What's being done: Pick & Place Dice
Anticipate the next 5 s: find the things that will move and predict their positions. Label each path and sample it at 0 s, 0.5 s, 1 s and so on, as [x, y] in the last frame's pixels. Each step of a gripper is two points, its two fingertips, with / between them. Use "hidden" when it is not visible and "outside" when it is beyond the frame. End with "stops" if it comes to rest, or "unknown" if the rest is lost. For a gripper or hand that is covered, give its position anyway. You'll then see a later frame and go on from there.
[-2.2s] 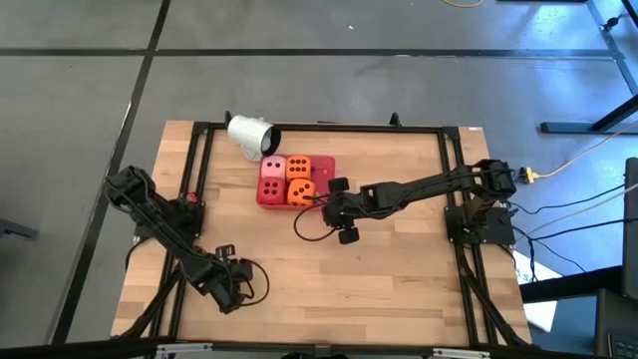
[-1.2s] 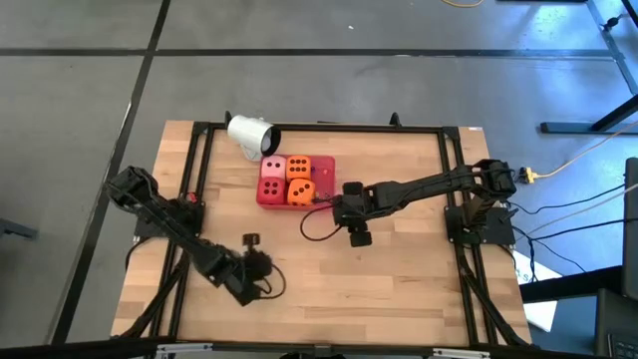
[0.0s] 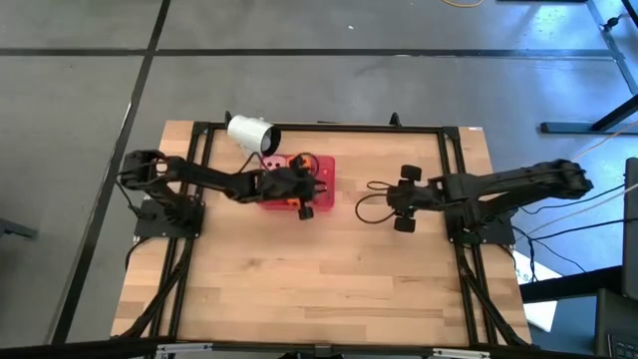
robot's left gripper: [325, 183]/[326, 188] [320, 169]/[321, 172] [320, 167]/[323, 174] [323, 186]/[323, 192] [310, 190]/[311, 190] [312, 191]/[312, 191] [289, 181]/[289, 181] [263, 183]/[263, 184] [256, 183]/[256, 183] [244, 184]/[244, 184] [239, 183]/[239, 183]
robot's right gripper: [391, 204]/[392, 193] [380, 199]/[381, 187] [380, 199]/[381, 187] [380, 199]/[381, 187] [380, 199]/[381, 187] [379, 199]/[380, 187] [377, 207]/[376, 194] [376, 208]/[376, 195] [382, 190]/[382, 189] [395, 205]/[395, 205] [406, 203]/[406, 203]

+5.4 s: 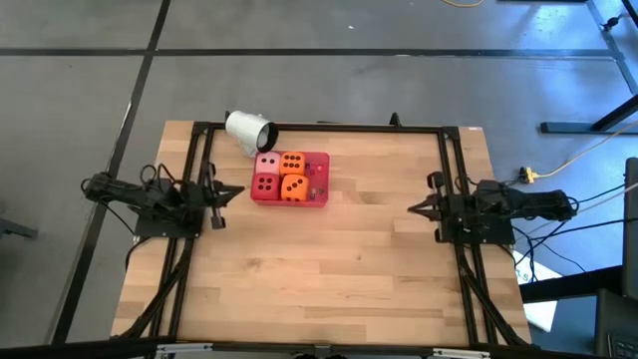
robot's left gripper: [245, 189]/[245, 189] [246, 192]/[246, 192] [248, 195]/[248, 195] [251, 200]/[251, 200] stops

